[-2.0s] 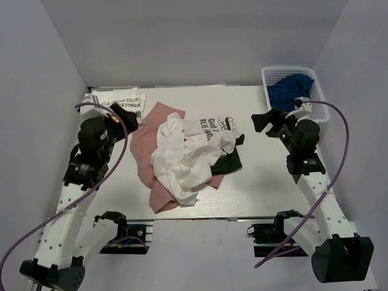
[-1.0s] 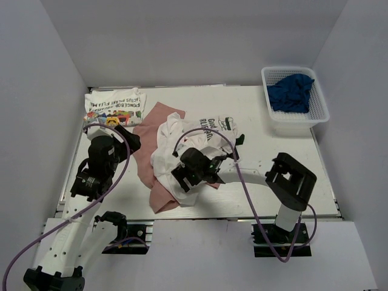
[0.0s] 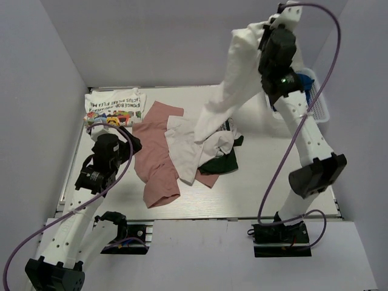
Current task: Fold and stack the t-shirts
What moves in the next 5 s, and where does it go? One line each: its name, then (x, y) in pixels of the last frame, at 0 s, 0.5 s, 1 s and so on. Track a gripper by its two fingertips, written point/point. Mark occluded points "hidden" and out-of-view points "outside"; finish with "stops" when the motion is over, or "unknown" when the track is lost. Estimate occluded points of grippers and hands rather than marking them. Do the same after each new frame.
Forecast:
plain white t-shirt with red mark: (242, 75) (292, 49) (316, 56) (289, 94) (290, 97) stops
white and green lettered t-shirt: (203, 144) (203, 144) (203, 144) (203, 144) (203, 144) (203, 145) (211, 125) (256, 69) (322, 47) (296, 92) (296, 93)
robot's left gripper: (121, 151)/(138, 139) (121, 154)/(138, 143) (121, 155)/(138, 143) (121, 153)/(138, 141) (122, 153)/(139, 142) (124, 155)/(141, 144) (122, 156)/(139, 144) (120, 155)/(137, 143) (121, 158)/(138, 145) (124, 157)/(141, 145) (131, 168)/(148, 156)
robot's right gripper: (274, 30)/(275, 30) (338, 1)/(340, 2) outside (290, 76)/(307, 83) (243, 80)/(262, 80) (205, 149)/(217, 145) (218, 108)/(219, 108) (283, 23)/(285, 24) (327, 22)/(329, 22) (294, 93)/(296, 93) (290, 75)/(310, 82)

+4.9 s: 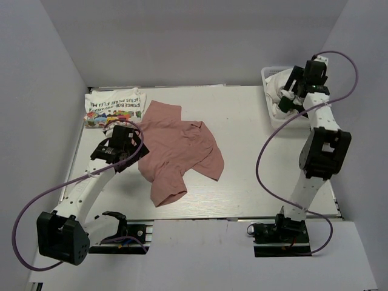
pink pixel-art t-shirt: (174, 150) (174, 150) (174, 150) (173, 146) (183, 133) (185, 120) (185, 140) (194, 171) stops
robot's left gripper: (128, 164)/(145, 152) (140, 201)/(157, 189) (153, 204)/(166, 195) (160, 195)/(160, 195) (147, 121)/(147, 121) (87, 67)/(87, 67) (77, 90)/(77, 90) (141, 137)/(141, 137) (143, 127)/(143, 127) (141, 141)/(141, 141) (141, 142)/(141, 142)
robot's right gripper: (289, 86)/(307, 92) (224, 121)/(243, 120) (206, 176)/(223, 170) (214, 172)/(215, 172) (239, 127)/(239, 127) (309, 78)/(309, 78) (333, 94)/(333, 94) (257, 137)/(275, 138) (224, 147)/(242, 145) (213, 197)/(225, 189) (221, 192)/(221, 192)

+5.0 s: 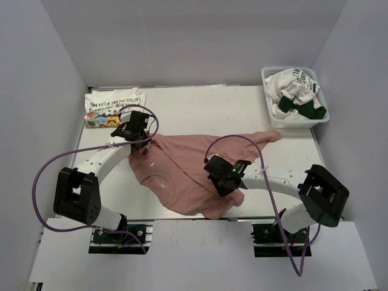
pink pixel-art t-shirt: (196, 170) (194, 169) (202, 126) (226, 126) (194, 163) (207, 170) stops
robot's left gripper: (141, 142)/(141, 142) (139, 135)/(139, 135) (119, 85)/(119, 85) (34, 70)/(34, 70) (115, 60)/(115, 60) (142, 123)/(159, 118) (152, 118)/(169, 113) (164, 126)/(179, 122) (175, 119)/(175, 119) (180, 94)/(193, 90) (176, 98)/(192, 93)
robot's right gripper: (221, 193)/(221, 193) (235, 150)/(235, 150) (302, 88)/(302, 88) outside (289, 73)/(289, 73) (245, 119)/(264, 118) (240, 125)/(258, 125) (237, 138)/(255, 138) (237, 139)/(254, 139) stops

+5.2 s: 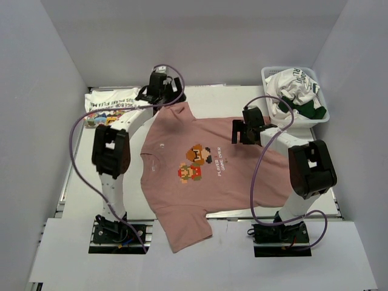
pink pixel-art t-shirt: (209, 169) (207, 167) (194, 154) (193, 140) stops
robot's left gripper: (169, 102)/(185, 97) (163, 137)/(179, 133) (151, 116)/(166, 111) (154, 107)/(169, 104) (145, 137)/(162, 130) (141, 207)/(156, 194) (153, 201)/(153, 201) (152, 201)/(152, 201) (152, 207)/(152, 207) (158, 192)/(158, 192) (158, 191)/(158, 191)
robot's right gripper: (235, 140)/(252, 141) (244, 138)/(260, 141) (238, 131)/(253, 134) (238, 118)/(254, 120) (236, 122)/(253, 123) (246, 141)/(263, 149) (257, 156)/(273, 166) (259, 178)/(265, 183) (268, 182)/(268, 182) (264, 184)/(268, 187) (267, 181)/(267, 181)

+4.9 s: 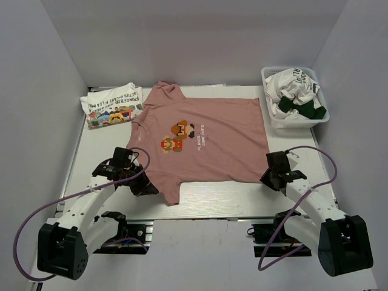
pink pixel-art t-shirt: (193, 142) (195, 138) (198, 129) (196, 125) (196, 124) (196, 127) (197, 152) (198, 168) stops
robot's left gripper: (158, 191)/(158, 191) (164, 166)/(164, 166) (167, 121)/(167, 121) (158, 105)/(158, 105) (155, 104)/(168, 98) (153, 133)/(167, 126) (147, 172)/(161, 162) (139, 142)/(154, 132) (143, 112)/(158, 106) (150, 119)/(156, 117) (156, 120)/(156, 120)
robot's right gripper: (265, 180)/(269, 183) (265, 174)/(265, 174) (262, 143)/(262, 143) (263, 130)/(263, 130) (247, 128)/(264, 135) (239, 137)/(255, 142) (245, 164)/(262, 171) (251, 150)/(269, 158) (247, 119)/(264, 125) (249, 123)/(265, 128) (250, 129)/(260, 132)

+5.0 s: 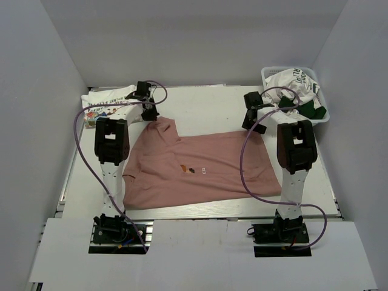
pink pixel-art t-shirt: (198, 168) (198, 168) (198, 169) (202, 175) (202, 179) (202, 179) (202, 179) (200, 170) (197, 160) (195, 155) (196, 154)
robot's left gripper: (156, 119)/(156, 119) (156, 119)/(156, 119) (154, 128)/(154, 128) (147, 163)/(147, 163) (138, 183)/(138, 183) (130, 198)/(143, 181) (149, 174)/(163, 161) (160, 145)/(174, 134) (186, 101)/(196, 92) (202, 102)/(212, 95) (189, 96)/(203, 92)
robot's right gripper: (250, 129)/(260, 132) (254, 129)/(254, 129) (258, 131)/(258, 131) (265, 140)/(265, 140) (272, 146)/(272, 146) (266, 147)/(282, 157) (244, 144)/(259, 152) (232, 162)/(248, 168) (205, 202)/(219, 196) (197, 215)/(208, 204) (198, 205)/(210, 193)

